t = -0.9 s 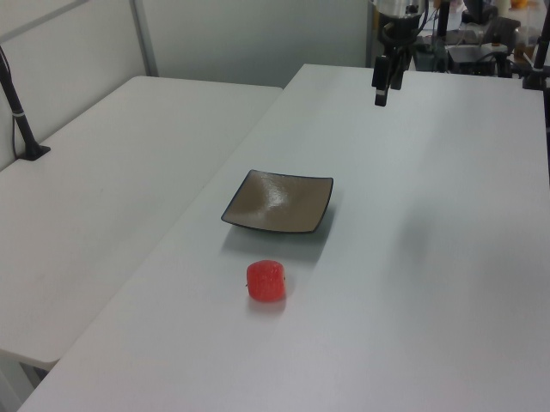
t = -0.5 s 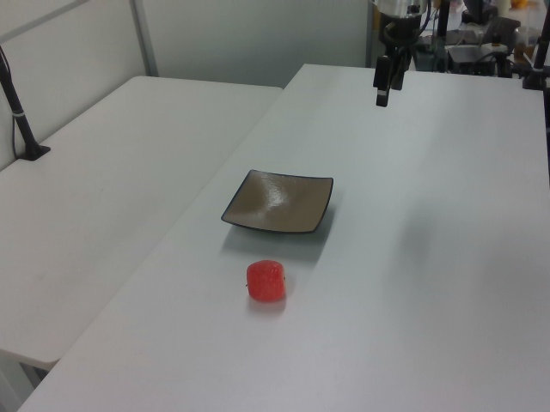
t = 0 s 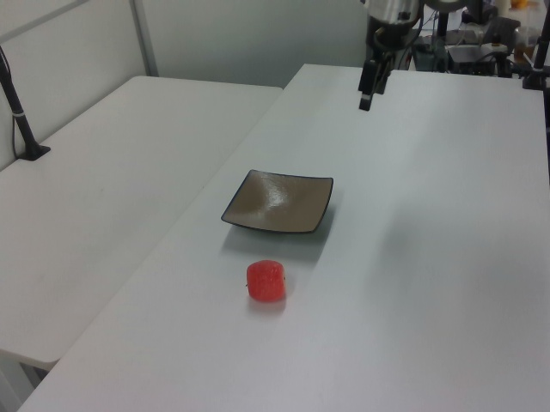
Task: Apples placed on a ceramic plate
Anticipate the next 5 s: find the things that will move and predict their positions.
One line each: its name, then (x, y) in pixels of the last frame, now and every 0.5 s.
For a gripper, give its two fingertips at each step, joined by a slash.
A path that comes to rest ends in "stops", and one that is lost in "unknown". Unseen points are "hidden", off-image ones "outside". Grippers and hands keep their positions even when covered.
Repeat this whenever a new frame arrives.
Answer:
red apple: (266, 281) (266, 281) (266, 281) (266, 281) (266, 280) (263, 278) (251, 247) (252, 207) (273, 206) (282, 203) (281, 189)
gripper: (379, 94)/(365, 109) (332, 123)/(323, 140) (291, 192)/(279, 212) (270, 234)/(258, 257) (266, 255)/(255, 281) (263, 266)/(255, 287) (252, 238)/(241, 255) (252, 191)/(238, 204) (257, 181)/(240, 197) (257, 181)/(241, 197) (296, 168)/(281, 192)

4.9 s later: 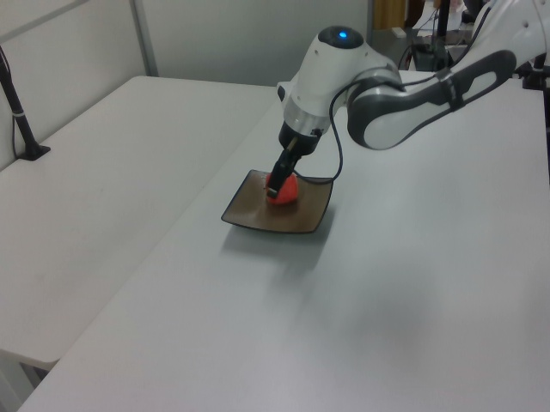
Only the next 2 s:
gripper: (287, 172)/(271, 195) (333, 146)/(322, 173) (373, 123)/(364, 144) (395, 81)/(384, 99) (398, 99)/(386, 117)

